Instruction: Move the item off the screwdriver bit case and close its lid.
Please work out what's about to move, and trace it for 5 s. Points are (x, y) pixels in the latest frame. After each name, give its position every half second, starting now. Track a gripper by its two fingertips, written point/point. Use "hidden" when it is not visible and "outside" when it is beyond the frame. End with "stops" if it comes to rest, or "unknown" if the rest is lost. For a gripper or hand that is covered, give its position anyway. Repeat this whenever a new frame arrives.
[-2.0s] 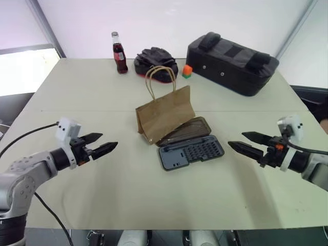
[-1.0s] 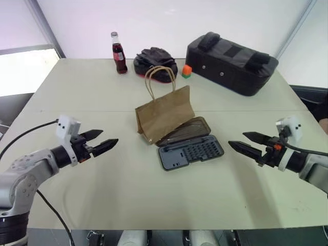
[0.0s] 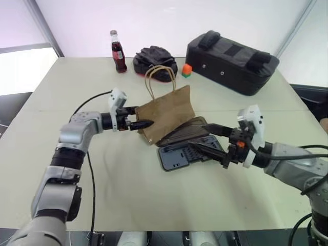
brown paper bag: (165, 112) (162, 107) (135, 73) (42, 91) (61, 92) (54, 94) (43, 98) (46, 96) stops
left gripper: (154, 122)/(143, 108) (148, 110)/(146, 109) (123, 81)/(121, 80) (37, 97)/(34, 95) (66, 101)/(55, 100) (86, 93)/(67, 89) (105, 82)/(86, 74) (130, 108)/(118, 93) (161, 124)/(155, 108) (170, 140)/(167, 127) (166, 127)/(165, 129)
right gripper: (188, 142)/(200, 126) (189, 143)/(203, 128) (190, 143)/(203, 127) (186, 137)/(199, 121) (184, 137)/(198, 122) (186, 137)/(199, 123) (187, 137)/(200, 123) (205, 144)/(217, 124) (211, 152)/(221, 128) (210, 158)/(221, 135) (210, 158)/(223, 136)

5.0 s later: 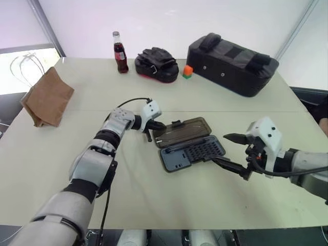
screwdriver bit case: (188, 145) (189, 145) (177, 160) (174, 171) (174, 172) (175, 167) stops
left gripper: (166, 127)/(165, 129) (167, 127)/(166, 128) (163, 134)/(161, 135) (161, 141)/(159, 143) (160, 142)/(159, 144) (160, 141)/(158, 143) (161, 134)/(157, 128) (161, 129)/(155, 117) (149, 150)/(147, 150) (151, 179)/(148, 179) (154, 180)/(152, 180)
right gripper: (210, 158)/(223, 136) (210, 157)/(222, 135) (208, 156)/(222, 136) (207, 165)/(220, 144) (207, 163)/(220, 143) (207, 163)/(220, 142) (206, 161)/(219, 141) (206, 157)/(219, 137) (206, 144)/(219, 126) (198, 144)/(209, 126) (195, 147)/(202, 128)

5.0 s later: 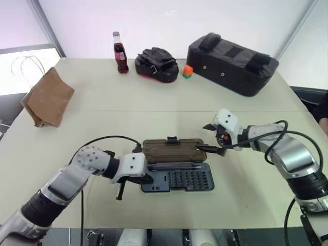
brown paper bag: (46, 96) (44, 99) (44, 103) (43, 105) (45, 103) (42, 102) (42, 99) (40, 99) (40, 99) (41, 99) (46, 96)
screwdriver bit case: (176, 166) (174, 166) (172, 167) (170, 166) (172, 163) (171, 161) (170, 161) (172, 162) (173, 162) (173, 161) (175, 166)
left gripper: (154, 180)/(152, 180) (155, 178)/(153, 178) (154, 179)/(152, 178) (154, 175)/(152, 175) (157, 174)/(155, 174) (158, 171)/(156, 171) (166, 158)/(163, 159) (130, 115)/(128, 116) (147, 136)/(144, 134) (150, 137)/(147, 135) (156, 135)/(155, 134)
right gripper: (195, 147)/(202, 128) (188, 143)/(194, 125) (184, 142)/(188, 134) (183, 139)/(184, 138) (186, 134)/(187, 132) (191, 133)/(191, 131) (192, 134)/(192, 133) (195, 136)/(196, 135) (194, 136)/(195, 132) (194, 136)/(199, 114) (200, 171)/(201, 140)

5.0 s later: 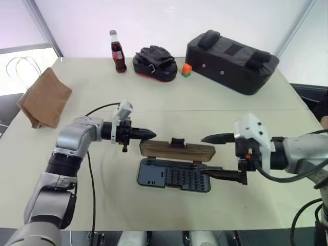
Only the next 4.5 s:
brown paper bag: (46, 96) (46, 96) (46, 96) (46, 96) (46, 96) (46, 96) (45, 97) (43, 99) (45, 102) (55, 100)
screwdriver bit case: (175, 166) (175, 174) (174, 174) (174, 174) (174, 174) (175, 175) (175, 175) (172, 176) (171, 177) (177, 171)
left gripper: (156, 135)/(155, 134) (147, 190)/(148, 188) (174, 124)/(173, 122) (177, 149)/(177, 147) (178, 162)/(179, 159) (178, 163)/(179, 161) (177, 163)/(178, 161) (174, 163)/(175, 161) (171, 165)/(173, 163) (187, 157)/(189, 156)
right gripper: (200, 171)/(201, 140) (203, 169)/(210, 141) (199, 155)/(199, 153) (172, 183)/(173, 180) (170, 190)/(171, 188) (173, 191)/(174, 189) (173, 192)/(174, 190) (170, 192)/(171, 190) (170, 194)/(171, 192) (171, 184)/(172, 182)

